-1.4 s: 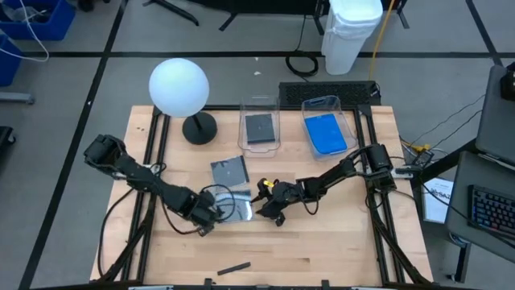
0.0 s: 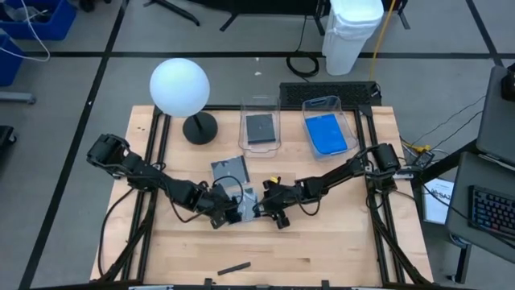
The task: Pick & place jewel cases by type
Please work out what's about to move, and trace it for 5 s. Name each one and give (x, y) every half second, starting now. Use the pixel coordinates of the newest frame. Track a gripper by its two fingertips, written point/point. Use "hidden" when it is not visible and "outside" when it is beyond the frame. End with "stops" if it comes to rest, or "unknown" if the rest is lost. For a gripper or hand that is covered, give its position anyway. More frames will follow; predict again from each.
grey jewel case in shiny wrap: (240, 205) (239, 212) (239, 218) (238, 225) (244, 183) (249, 142) (254, 128) (259, 131) stops
robot's left gripper: (221, 200)/(224, 206) (229, 199)/(232, 205) (229, 199)/(232, 205) (230, 198)/(233, 204) (237, 193)/(239, 199) (232, 183)/(234, 191) (228, 180)/(231, 187) (222, 176)/(225, 182) stops
robot's right gripper: (259, 217)/(256, 207) (256, 222)/(253, 211) (252, 208)/(251, 197) (251, 217)/(250, 215) (261, 219)/(261, 219) (267, 151)/(267, 150) (274, 109)/(274, 109) (273, 119)/(273, 119) (266, 130)/(267, 125) (259, 132)/(260, 124) (254, 124)/(254, 124)

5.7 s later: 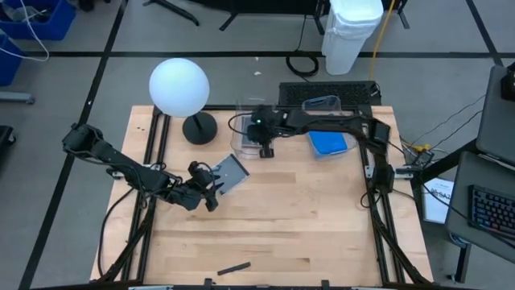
grey jewel case with black spine: (229, 174) (229, 174) (233, 183) (245, 204) (247, 216) (247, 219) (251, 218) (256, 216) (264, 232) (265, 235) (266, 238)
robot's left gripper: (222, 177)/(225, 183) (221, 166)/(225, 171) (221, 174)/(225, 178) (234, 204)/(235, 209) (236, 221)/(236, 226) (225, 233)/(225, 233) (221, 219)/(221, 219) (228, 201)/(228, 201) (225, 224)/(225, 224) (237, 232)/(237, 232) (245, 234)/(245, 234)
robot's right gripper: (254, 140)/(254, 140) (259, 175)/(259, 175) (282, 200)/(282, 200) (285, 200)/(285, 200) (285, 202)/(285, 202) (286, 202)/(286, 202) (286, 202)/(286, 202) (286, 206)/(286, 206) (284, 215)/(284, 215) (292, 223)/(292, 223) (297, 225)/(297, 225)

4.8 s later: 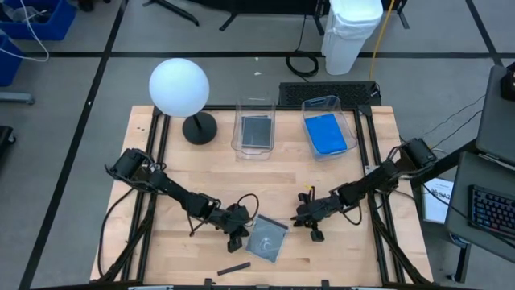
grey jewel case with black spine: (266, 238) (265, 237) (263, 237) (261, 235) (260, 232) (259, 232) (257, 233) (256, 234) (259, 233) stops
robot's left gripper: (244, 235)/(244, 235) (245, 233)/(246, 233) (251, 225)/(251, 225) stops
robot's right gripper: (296, 226)/(296, 226) (299, 240)/(299, 240) (283, 235)/(283, 235) (273, 233)/(273, 233) (265, 218)/(265, 218) (263, 225)/(262, 222) (260, 228)/(259, 217) (260, 227)/(260, 218) (259, 230)/(256, 222) stops

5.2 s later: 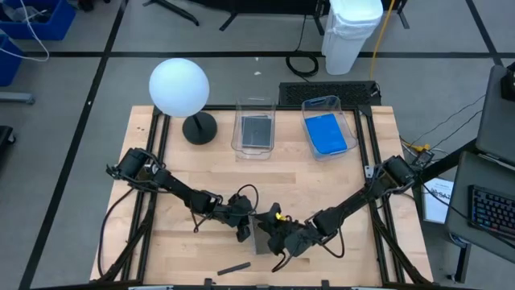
grey jewel case with black spine: (262, 234) (262, 234) (262, 234) (263, 234) (263, 234) (264, 234) (265, 234) (272, 235) (276, 235) (274, 232) (272, 227)
robot's right gripper: (257, 225)/(255, 218) (272, 240)/(271, 229) (276, 262)/(276, 250) (268, 261)/(270, 250) (259, 264)/(263, 255) (259, 264)/(263, 255) (258, 261)/(261, 252) (256, 256)/(260, 247) (281, 271)/(280, 262) (290, 242)/(288, 233) (281, 232)/(280, 225)

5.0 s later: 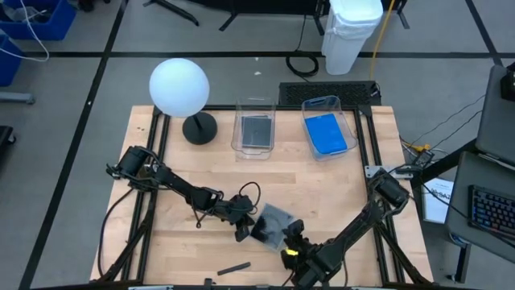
grey jewel case with black spine: (272, 227) (270, 230) (266, 230) (269, 232) (269, 185) (261, 132) (259, 134) (257, 135) (256, 137) stops
robot's left gripper: (255, 224)/(255, 224) (255, 224)/(255, 224) (255, 225)/(255, 225) (254, 226)/(254, 226) (246, 218)/(246, 219) (246, 213)/(246, 213) (245, 211)/(245, 211) (245, 211)/(245, 211) (243, 210)/(243, 210) (211, 192)/(211, 193) (194, 186)/(194, 186)
robot's right gripper: (281, 232)/(280, 225) (275, 236)/(274, 228) (264, 227)/(263, 219) (267, 230)/(266, 228) (277, 192)/(277, 188) (261, 114)/(261, 111) (256, 121)/(256, 118) (252, 121)/(257, 107) (273, 144)/(275, 128) (313, 157)/(314, 142) (335, 152)/(338, 139)

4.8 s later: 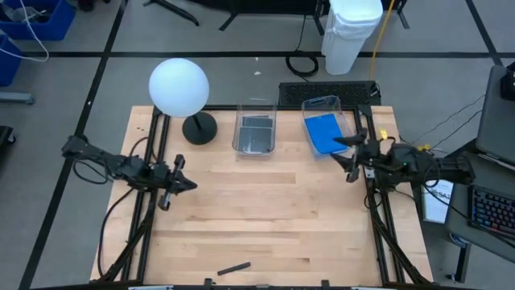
robot's right gripper: (329, 152)/(332, 139) (328, 159)/(332, 146) (323, 176)/(323, 163) stops

